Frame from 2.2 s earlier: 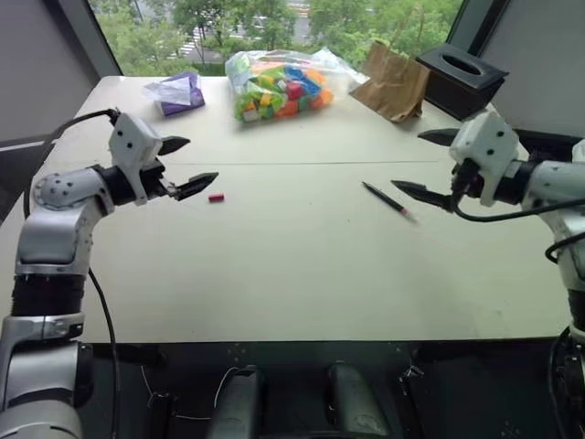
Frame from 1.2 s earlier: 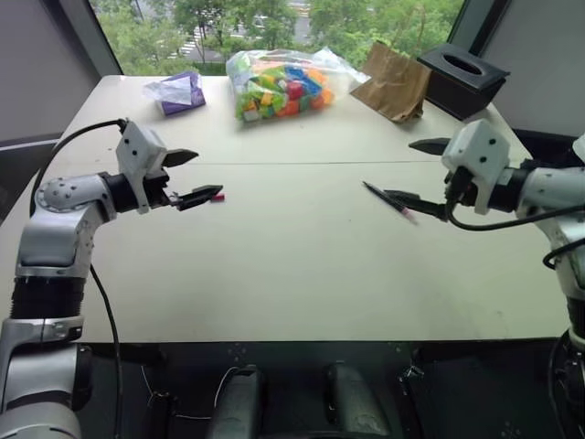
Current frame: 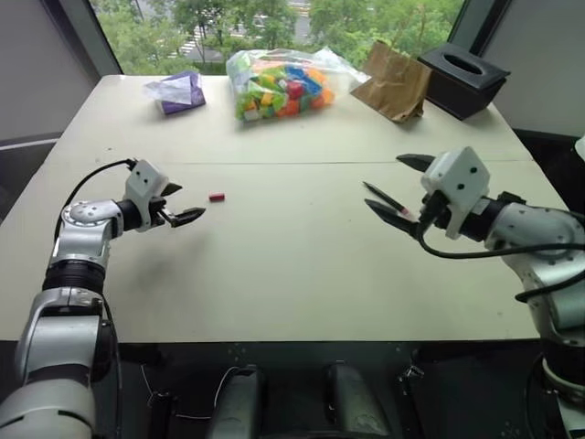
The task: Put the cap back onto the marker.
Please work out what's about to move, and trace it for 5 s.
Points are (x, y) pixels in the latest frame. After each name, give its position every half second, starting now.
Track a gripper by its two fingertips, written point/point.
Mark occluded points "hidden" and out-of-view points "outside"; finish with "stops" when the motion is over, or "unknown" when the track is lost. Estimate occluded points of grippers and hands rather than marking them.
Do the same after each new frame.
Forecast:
red marker cap: (217, 198) (217, 198) (217, 198) (217, 198) (220, 197) (236, 195) (253, 192) (249, 195) (247, 195) (249, 196) (262, 200)
black marker: (390, 202) (390, 202) (390, 202) (390, 202) (390, 202) (390, 202) (390, 202) (390, 202) (390, 202) (388, 201) (378, 195)
left gripper: (183, 187)/(206, 209) (192, 180)/(215, 203) (206, 184)/(228, 206) (214, 189)/(233, 205) (218, 194)/(228, 202) (234, 192)/(238, 199) (251, 190)/(255, 197) (246, 192)/(250, 200) (245, 193)/(249, 201) (247, 194)/(251, 202) (261, 196)/(264, 205)
right gripper: (396, 158)/(364, 199) (387, 158)/(354, 199) (396, 158)/(361, 200) (406, 156)/(369, 199) (411, 156)/(373, 198) (410, 162)/(375, 200) (403, 170)/(374, 201) (393, 177)/(371, 197) (394, 190)/(372, 207) (393, 196)/(373, 211) (384, 191)/(371, 203)

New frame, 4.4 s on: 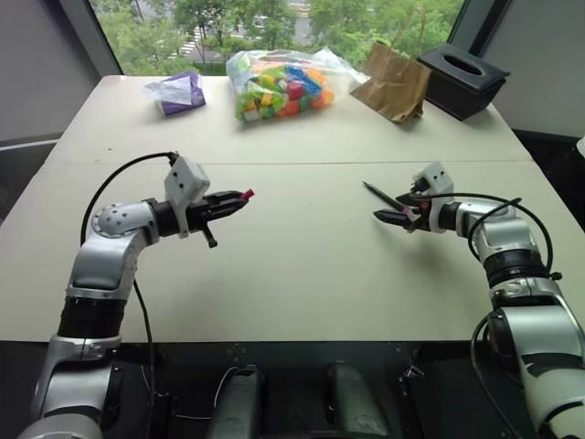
red marker cap: (246, 196) (260, 199) (273, 202) (282, 203) (281, 206) (283, 206) (286, 207) (286, 206) (288, 208) (290, 213) (288, 219)
black marker: (390, 202) (380, 196) (369, 189) (357, 188) (340, 199) (336, 203) (335, 204) (335, 207) (333, 209) (328, 212) (321, 217)
left gripper: (244, 193)/(249, 201) (258, 196)/(262, 204) (271, 199)/(275, 208) (280, 200)/(284, 209) (279, 201)/(282, 210) (281, 202)/(283, 211) (284, 202)/(287, 211) (284, 201)/(287, 211) (286, 204)/(289, 214) (288, 209)/(290, 218) (286, 215)/(288, 224)
right gripper: (395, 198)/(373, 213) (386, 192)/(372, 205) (377, 186)/(370, 196) (365, 184)/(363, 193) (349, 195)/(348, 204) (346, 198)/(345, 208) (344, 199)/(343, 209) (345, 201)/(344, 211) (342, 203)/(341, 213) (336, 206)/(336, 216) (328, 212)/(329, 219)

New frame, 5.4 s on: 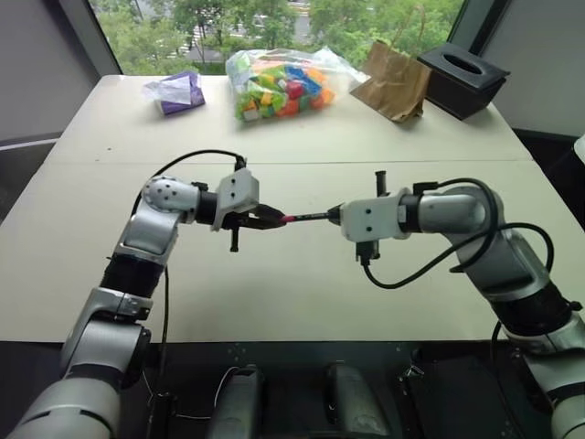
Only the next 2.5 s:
red marker cap: (287, 219) (285, 219) (347, 195) (465, 192) (464, 200) (479, 201)
black marker: (320, 217) (319, 218) (375, 203) (476, 211) (474, 220) (490, 223)
left gripper: (285, 215)/(287, 223) (290, 208)/(291, 223) (275, 193)/(284, 232) (295, 185)/(306, 225) (300, 189)/(309, 230) (303, 195)/(312, 235)
right gripper: (327, 211)/(327, 219) (325, 212)/(326, 220) (387, 203)/(384, 210) (481, 211)/(473, 214) (478, 219)/(470, 224) (504, 216)/(461, 232)

